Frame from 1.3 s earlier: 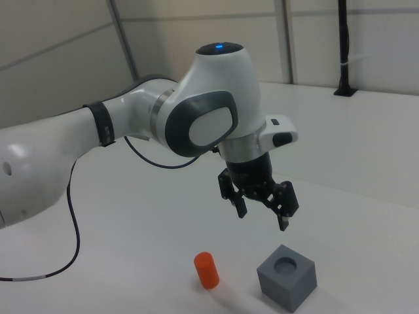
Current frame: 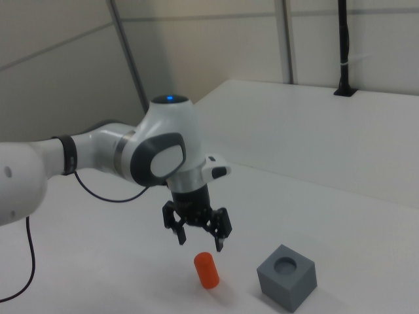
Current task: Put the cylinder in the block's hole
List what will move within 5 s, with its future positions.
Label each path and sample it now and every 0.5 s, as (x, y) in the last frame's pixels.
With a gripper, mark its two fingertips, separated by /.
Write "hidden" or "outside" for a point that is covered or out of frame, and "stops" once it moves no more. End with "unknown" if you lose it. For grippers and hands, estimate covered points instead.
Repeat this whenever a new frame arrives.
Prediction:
orange cylinder: (206, 270) (206, 270) (213, 258) (231, 244) (259, 244) (278, 246) (281, 251) (283, 256) stops
gripper: (220, 248)/(186, 242) (217, 264)/(184, 260) (212, 267)/(194, 266) (249, 229)/(230, 226) (285, 241)/(265, 236) (283, 251)/(263, 245) (284, 259)/(264, 253) (289, 257)/(269, 251) (290, 259)/(269, 253) (295, 223)/(257, 214) (277, 208)/(239, 200)

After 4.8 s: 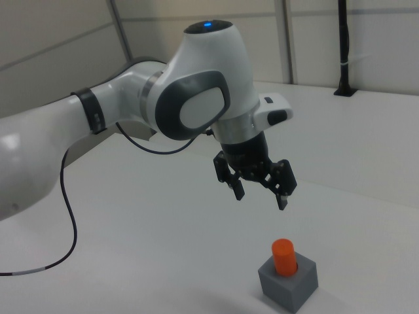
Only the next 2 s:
gripper: (282, 207)/(243, 198) (271, 211)/(232, 202) (262, 207)/(224, 200) stops

